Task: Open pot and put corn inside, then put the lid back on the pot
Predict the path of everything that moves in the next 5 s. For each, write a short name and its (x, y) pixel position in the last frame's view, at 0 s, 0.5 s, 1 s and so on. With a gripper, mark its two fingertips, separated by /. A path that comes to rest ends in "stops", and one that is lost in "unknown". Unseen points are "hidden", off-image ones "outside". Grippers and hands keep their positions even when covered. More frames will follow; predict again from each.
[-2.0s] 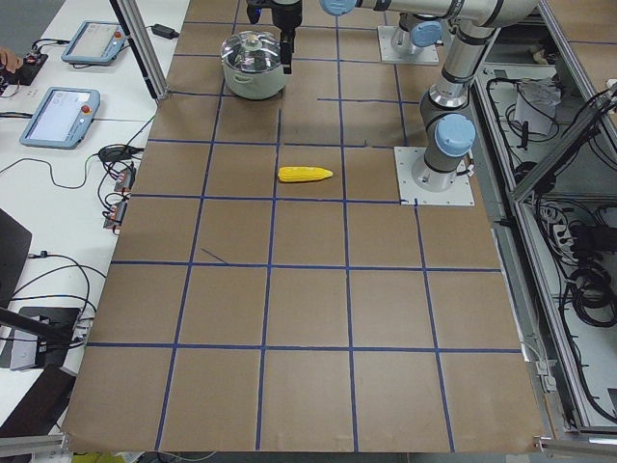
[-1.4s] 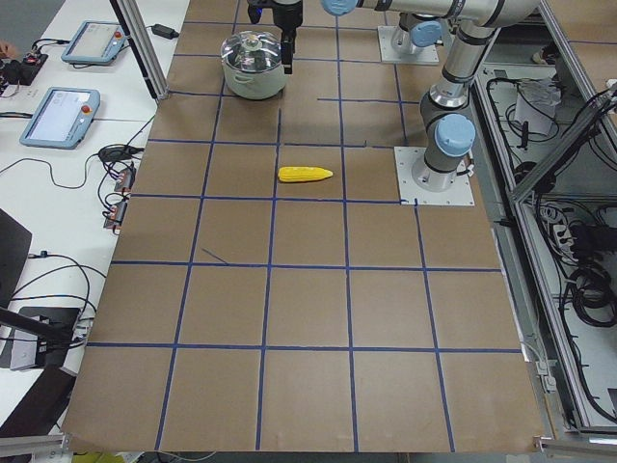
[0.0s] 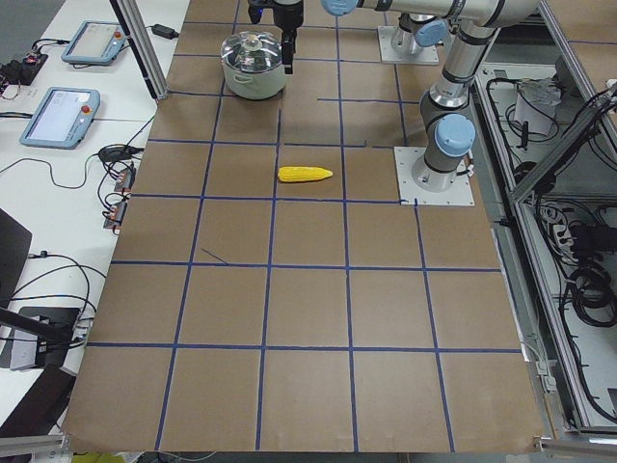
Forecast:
glass pot lid: (252, 50) (252, 50) (252, 50) (252, 50) (252, 50) (252, 50) (252, 51) (252, 51) (252, 48) (247, 31) (243, 14)
robot's right gripper: (257, 9)/outside (245, 29)/(246, 16) (244, 38)/(245, 24) (246, 42)/(247, 29) (245, 47)/(246, 33) (247, 49)/(247, 34) (252, 46)/(251, 32) (252, 48)/(252, 33) (251, 47)/(251, 37) (250, 44)/(250, 36) (247, 17)/(248, 9)

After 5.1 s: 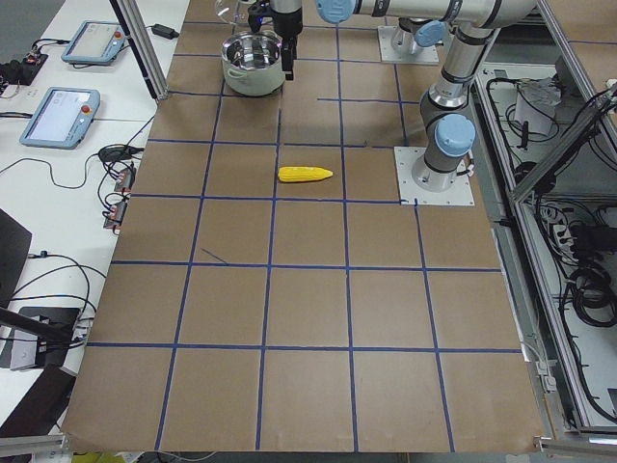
yellow corn cob: (305, 175) (305, 175) (305, 175) (305, 175) (300, 168) (285, 140) (263, 88) (250, 53) (249, 44) (251, 49) (253, 65)
robot's left gripper: (290, 80)/(293, 61) (293, 133)/(294, 113) (299, 167)/(301, 147) (298, 182)/(301, 163) (296, 178)/(298, 169) (281, 150)/(283, 142) (254, 92)/(256, 85) (245, 53)/(245, 48) (245, 49)/(246, 44) (245, 56)/(247, 42) (239, 63)/(243, 46)
robot's right gripper: (246, 3)/outside outside outside outside outside outside outside outside outside outside outside

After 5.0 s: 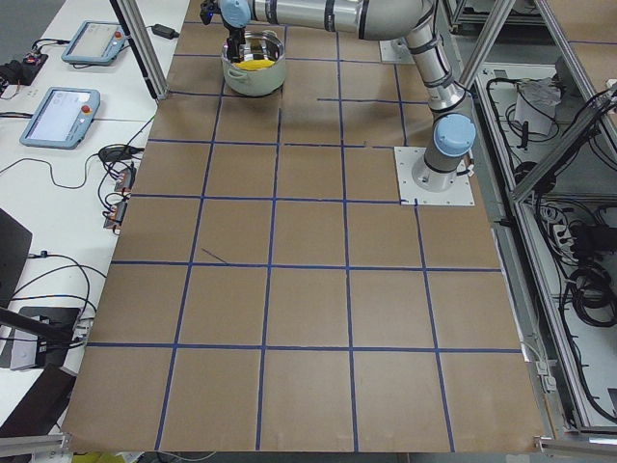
glass pot lid: hidden (227, 4) (231, 15) (237, 28) (243, 41) (246, 42) (248, 44) stops
robot's left gripper: (239, 63)/(243, 46) (267, 81)/(272, 62) (300, 72)/(303, 53) (289, 72)/(293, 54) stops
robot's right gripper: outside outside (230, 16)/(232, 9) (239, 26)/(240, 18) (243, 36)/(244, 28) (246, 41)/(247, 34) stops

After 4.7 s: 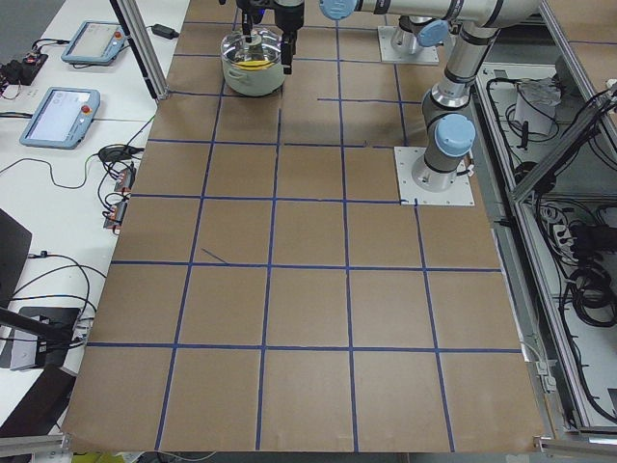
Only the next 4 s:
robot's right gripper: (250, 43)/(251, 35) (250, 43)/(251, 35) (249, 44)/(251, 33) (247, 41)/(249, 30) (247, 12)/(247, 0) outside outside outside outside

